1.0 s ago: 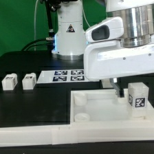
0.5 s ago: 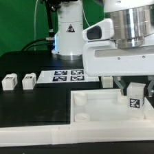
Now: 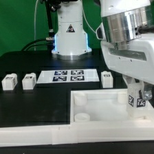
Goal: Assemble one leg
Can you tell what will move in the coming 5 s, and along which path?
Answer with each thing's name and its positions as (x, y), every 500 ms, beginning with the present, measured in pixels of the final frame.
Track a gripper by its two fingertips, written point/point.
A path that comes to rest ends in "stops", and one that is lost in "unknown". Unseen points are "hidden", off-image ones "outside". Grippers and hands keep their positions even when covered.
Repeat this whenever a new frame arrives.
robot gripper: (132, 92)/(142, 100) (130, 91)/(147, 102) (127, 95)/(150, 99) (123, 99)/(153, 97) (128, 97)/(149, 99) (131, 96)/(146, 102) (132, 94)/(146, 104) (125, 93)/(153, 101) (125, 96)/(153, 100) (126, 96)/(148, 100) (133, 95)/(143, 103)

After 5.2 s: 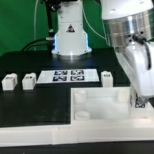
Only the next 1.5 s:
white table leg with tags: (139, 101) (136, 101) (134, 101) (132, 101)
white square tabletop: (109, 105) (107, 106) (105, 107) (103, 107)
robot gripper: (136, 95)/(142, 104) (138, 87)/(145, 98) (140, 78)/(148, 93) (142, 72)/(150, 89)

